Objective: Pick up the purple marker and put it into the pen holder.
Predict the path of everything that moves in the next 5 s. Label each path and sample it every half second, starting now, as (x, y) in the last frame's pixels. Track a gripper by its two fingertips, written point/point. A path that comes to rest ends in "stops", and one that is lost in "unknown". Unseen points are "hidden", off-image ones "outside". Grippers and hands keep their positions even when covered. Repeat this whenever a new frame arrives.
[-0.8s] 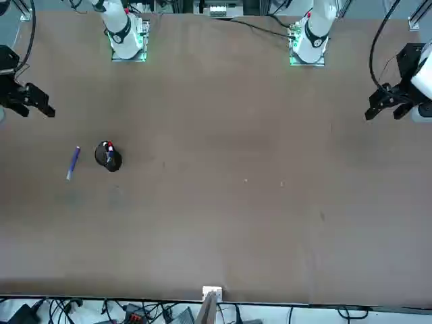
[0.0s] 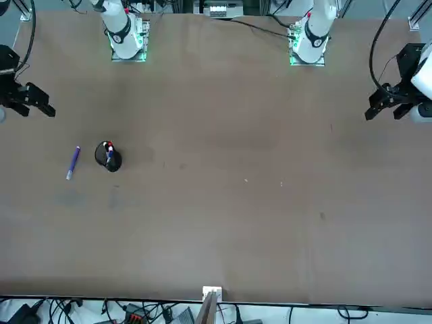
purple marker: (73, 163) (73, 163) (73, 163) (73, 163) (73, 163) (73, 163) (74, 163) (76, 164) (77, 164) (61, 159) (34, 148)
left gripper: (53, 115)/(26, 115) (57, 109)/(30, 109) (56, 107)/(42, 104) (59, 144)/(49, 140) (65, 174)/(57, 168) (74, 180)/(66, 173) (77, 180)/(69, 173) (75, 179)/(71, 174) (74, 178)/(72, 175) (58, 176)/(55, 172) (30, 168)/(26, 165)

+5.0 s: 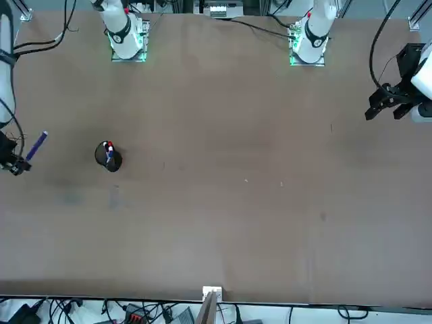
purple marker: (34, 148) (38, 153) hidden hidden hidden hidden hidden hidden hidden hidden (104, 151)
left gripper: (30, 168)/(26, 165) (34, 162)/(31, 158) (49, 153)/(46, 149) (76, 147)/(74, 143) (96, 145)/(93, 141) (101, 145)/(98, 140) (103, 146)/(99, 139) (105, 146)/(101, 138) (98, 142)/(90, 133) (88, 145)/(78, 143) (75, 141)/(62, 142)

